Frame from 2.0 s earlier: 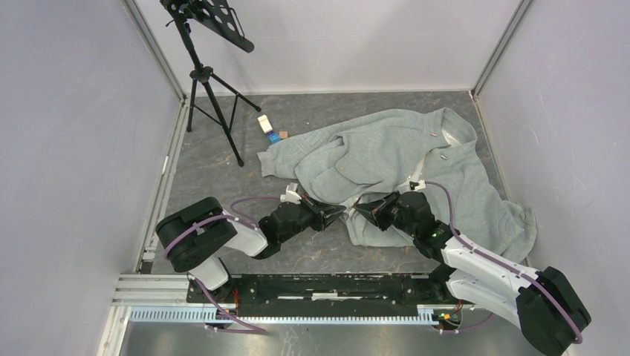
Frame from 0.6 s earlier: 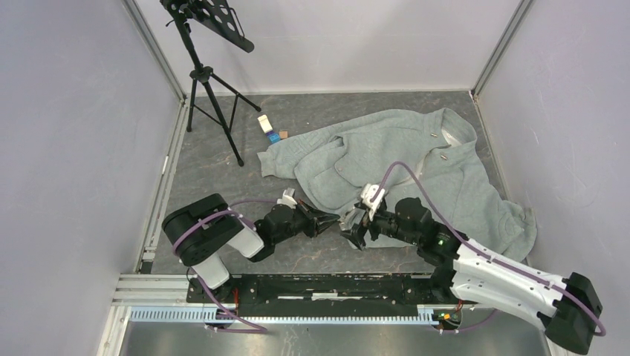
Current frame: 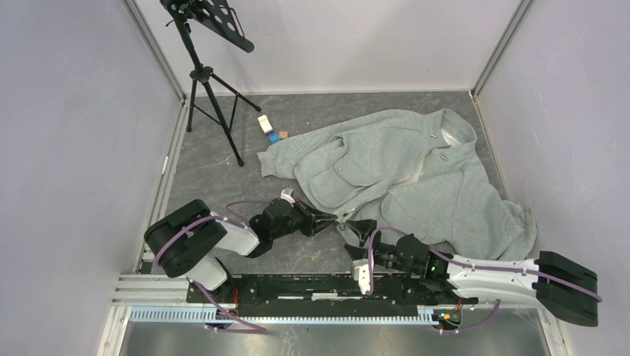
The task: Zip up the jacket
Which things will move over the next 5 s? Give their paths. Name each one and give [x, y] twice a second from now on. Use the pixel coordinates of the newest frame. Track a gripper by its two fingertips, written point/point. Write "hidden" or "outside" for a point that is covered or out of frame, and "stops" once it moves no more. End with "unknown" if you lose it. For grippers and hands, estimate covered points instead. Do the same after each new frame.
robot's right gripper: [343, 246]/[344, 224] [340, 234]/[341, 216] [340, 240]/[336, 221] [343, 241]/[338, 221] [338, 233]/[336, 213] [338, 229]/[336, 211] [338, 226]/[338, 212] [338, 224]/[338, 216] [338, 223]/[338, 218] [337, 219]/[337, 219] [339, 210]/[339, 210]

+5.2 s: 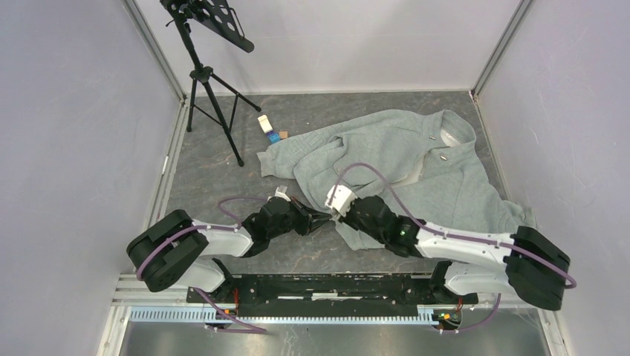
grey zip jacket: [405, 180] [403, 181] [403, 181] [402, 181] [399, 183] [397, 185] [411, 177] [411, 175] [410, 175] [401, 180] [385, 193]
robot's left gripper: [331, 216]/[331, 216] [332, 214]/[332, 214] [331, 214]/[331, 214] [330, 216]/[330, 216] [321, 220]/[321, 220] [319, 225]/[319, 225] [313, 231]/[313, 231] [330, 202]/[347, 205] [365, 194]/[382, 200] [339, 209]/[339, 209] [322, 230]/[322, 230]
robot's right gripper: [343, 204]/[343, 204] [358, 202]/[358, 202] [362, 199]/[362, 199] [364, 201]/[364, 201] [413, 184]/[413, 184] [451, 151]/[451, 151] [479, 122]/[479, 122] [443, 130]/[443, 130] [437, 142]/[466, 144] [423, 153]/[448, 158] [397, 180]/[400, 180]

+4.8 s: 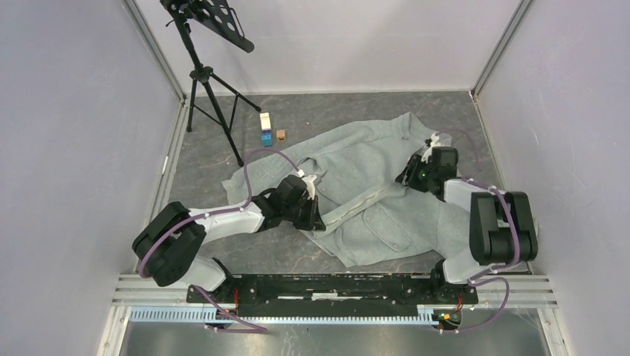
robot's right gripper: [397, 178]/[406, 181] [409, 158]/[425, 162] [413, 156]/[422, 160] [408, 151]/[419, 153] [439, 147]/[440, 148] [433, 161]/[453, 165] [399, 149]/[420, 147] [392, 160]/[408, 160] [399, 164]/[406, 165] [403, 159]/[408, 160] [404, 159]/[406, 159]

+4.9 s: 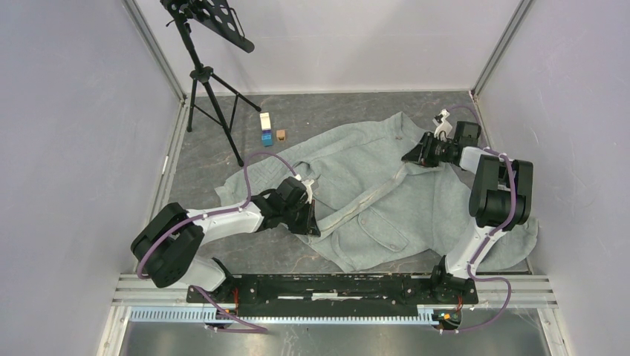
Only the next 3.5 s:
robot's left gripper: [319, 234]/[319, 234] [319, 235]/[319, 235] [316, 231]/[316, 231] [310, 229]/[310, 229] [308, 225]/[308, 225] [309, 228]/[309, 228] [313, 227]/[321, 228] [298, 196]/[320, 201]
robot's right gripper: [403, 158]/[406, 159] [408, 159]/[408, 159] [417, 150]/[417, 150] [437, 132]/[437, 132] [444, 132]/[444, 132] [444, 123]/[444, 123] [435, 127]/[464, 129] [422, 135]/[454, 128]

